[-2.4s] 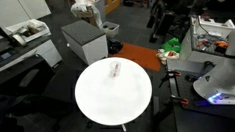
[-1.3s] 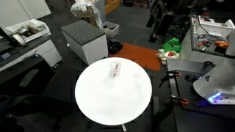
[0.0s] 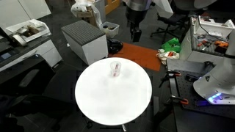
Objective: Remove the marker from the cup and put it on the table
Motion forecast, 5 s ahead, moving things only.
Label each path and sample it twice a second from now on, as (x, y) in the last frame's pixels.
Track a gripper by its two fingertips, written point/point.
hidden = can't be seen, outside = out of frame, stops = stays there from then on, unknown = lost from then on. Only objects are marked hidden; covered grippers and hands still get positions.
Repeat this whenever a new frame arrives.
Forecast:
gripper: (128, 27)/(131, 42) (126, 32)/(134, 44) (122, 37)/(134, 46) (119, 42)/(132, 49) (117, 49)/(129, 56) (117, 50)/(129, 56) (118, 51)/(129, 57) (117, 53)/(128, 57) (114, 57)/(125, 60) (114, 61)/(122, 63) (114, 62)/(120, 64)

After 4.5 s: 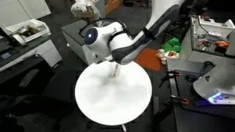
gripper: (114, 61)/(122, 63) (114, 62)/(120, 64) (112, 63)/(118, 64) (110, 62)/(116, 64) (111, 63)/(116, 65) (112, 64)/(117, 66) (113, 64)/(117, 66) (113, 64)/(118, 66) (115, 64)/(117, 65) (115, 65)/(117, 65) (113, 64)/(115, 64)

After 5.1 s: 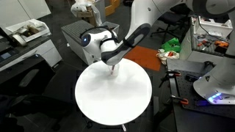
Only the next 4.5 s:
red marker: (113, 68) (115, 64) (117, 60) (114, 63) (108, 75) (102, 86) (98, 94) (97, 94) (99, 97) (100, 97)
gripper: (113, 63)/(115, 64) (116, 60)/(118, 61) (119, 54)/(121, 55) (115, 55)/(117, 56) (111, 63)/(114, 65) (106, 80)/(108, 82) (101, 89)/(102, 92) (101, 90)/(102, 92) (99, 87)/(103, 95) (97, 85)/(102, 97)

